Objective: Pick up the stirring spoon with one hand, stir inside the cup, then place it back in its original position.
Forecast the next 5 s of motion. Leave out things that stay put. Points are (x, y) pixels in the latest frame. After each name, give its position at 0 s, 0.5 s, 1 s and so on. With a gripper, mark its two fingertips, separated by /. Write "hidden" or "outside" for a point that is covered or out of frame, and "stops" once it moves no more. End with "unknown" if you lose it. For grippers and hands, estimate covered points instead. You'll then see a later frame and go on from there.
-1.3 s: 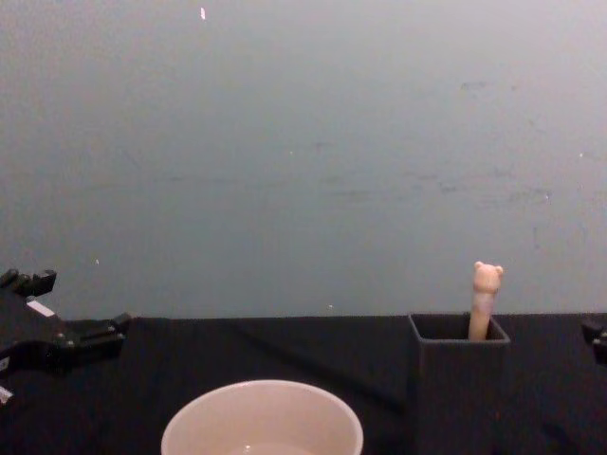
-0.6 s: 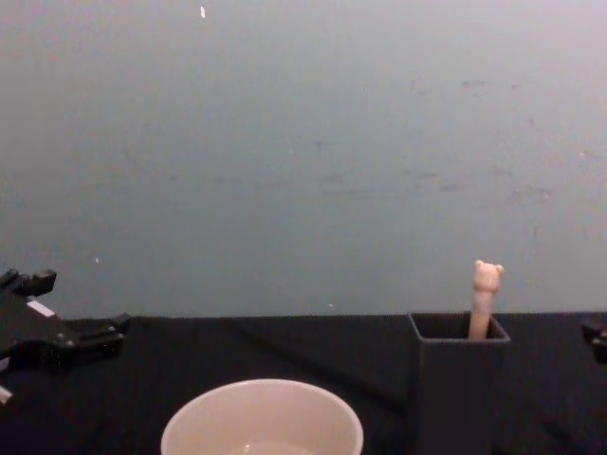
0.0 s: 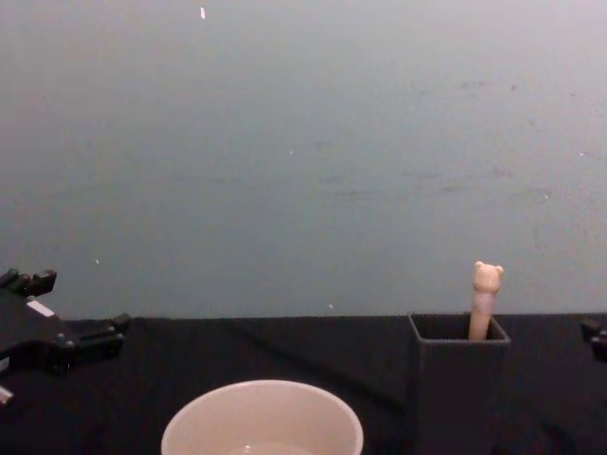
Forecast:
robot's right gripper: (592, 328)/outside (583, 255)/outside (516, 223)/(577, 202) (464, 279)/(520, 252) (452, 289)/(508, 264) (452, 294)/(506, 270) (451, 297)/(505, 274) (452, 296)/(505, 273) (460, 291)/(495, 276) (475, 287)/(487, 282) (475, 287)/(487, 282)

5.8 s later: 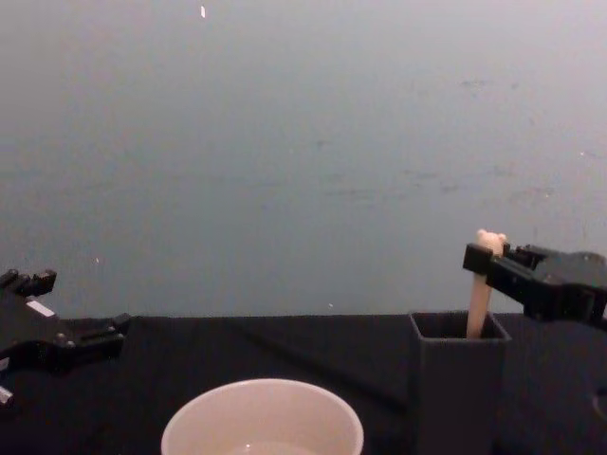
spoon with bear-shaped handle: (471, 335) (471, 293) (472, 246) (451, 195) (404, 196) (364, 240) (338, 292) (311, 343) (298, 376) (281, 399) (254, 405)
robot's right gripper: (475, 255)/(487, 250) (480, 208)/(491, 205) (482, 158)/(494, 155) (468, 97)/(480, 95) (421, 95)/(433, 94) (358, 140)/(370, 137) (314, 200)/(326, 195) (298, 256)/(309, 248) (280, 290)/(292, 280) (259, 315)/(270, 303) (228, 328)/(240, 314)

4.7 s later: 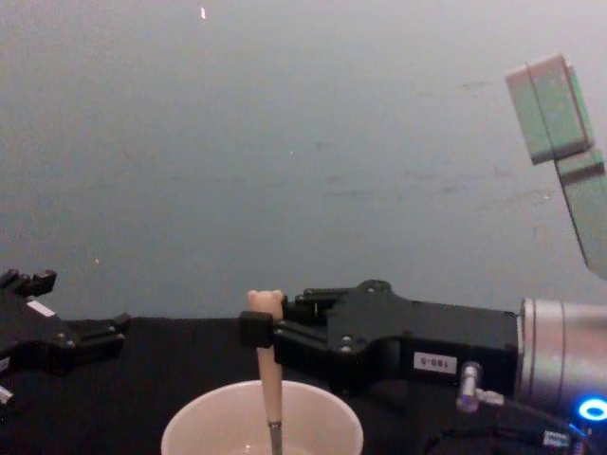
spoon with bear-shaped handle: (273, 407) (242, 404) (253, 390) (287, 384) (299, 393) (269, 404) (248, 396) (253, 379) (292, 367) (301, 386) (267, 403)
robot's right gripper: (251, 323)/(262, 310) (216, 322)/(229, 309) (223, 313)/(235, 301) (264, 301)/(275, 290) (291, 311)/(302, 299) (249, 325)/(260, 311) (213, 310)/(226, 297) (227, 301)/(239, 290) (273, 291)/(284, 280) (297, 305)/(308, 293) (248, 327)/(259, 311)

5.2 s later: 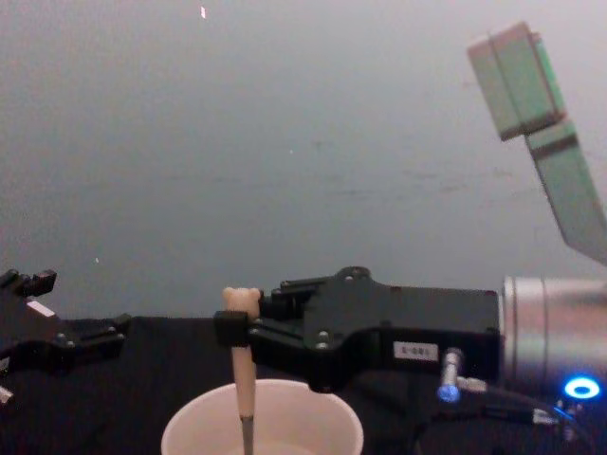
spoon with bear-shaped handle: (246, 406) (269, 395) (293, 385) (306, 382) (273, 403) (235, 402) (258, 402) (282, 403) (269, 411) (228, 403) (253, 320)
robot's right gripper: (225, 323)/(237, 307) (218, 296)/(230, 284) (271, 289)/(282, 278) (298, 298)/(309, 286) (255, 318)/(266, 303) (204, 319)/(216, 304) (235, 301)/(247, 289) (283, 324)/(293, 310) (265, 335)/(275, 318) (217, 328)/(229, 312) (249, 246)/(261, 234)

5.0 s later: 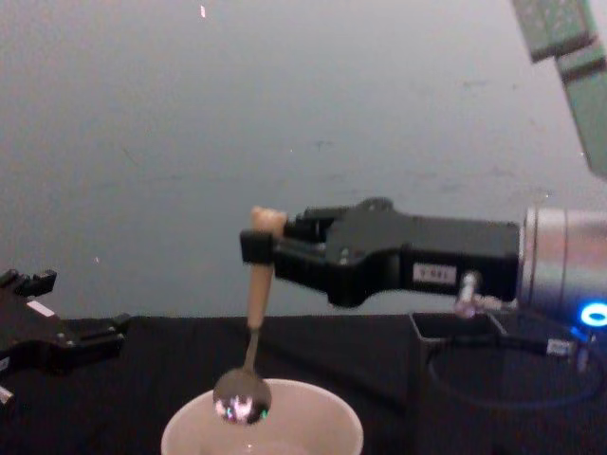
spoon with bear-shaped handle: (253, 320) (283, 259) (317, 255) (351, 252) (379, 235) (409, 212) (438, 207) (467, 215) (477, 249) (470, 303) (466, 342)
robot's right gripper: (249, 246)/(261, 234) (286, 177)/(299, 168) (329, 165)/(342, 158) (366, 179)/(377, 171) (388, 149)/(399, 143) (425, 126)/(436, 121) (463, 113)/(474, 109) (489, 129)/(499, 123) (495, 166)/(505, 160) (479, 227)/(489, 220) (468, 271)/(478, 263)

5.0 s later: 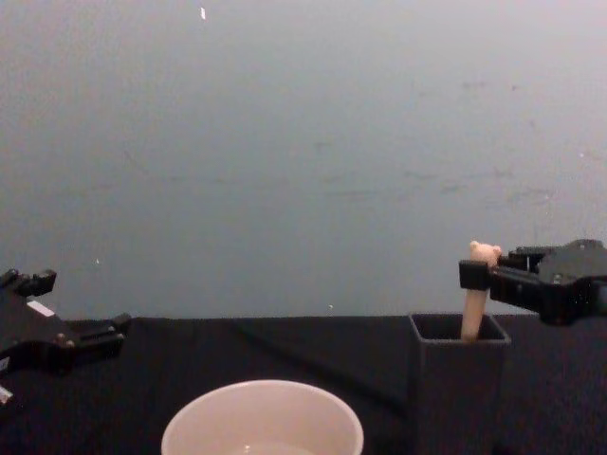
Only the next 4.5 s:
spoon with bear-shaped handle: (466, 342) (467, 356) (469, 361) stops
robot's right gripper: (468, 271)/(478, 263) (467, 287)/(477, 279) (468, 292)/(478, 285) (468, 292)/(478, 285) (455, 298)/(483, 278) (449, 305)/(493, 273) (483, 226)/(541, 204) (552, 245)/outside (559, 333)/outside (559, 326)/outside

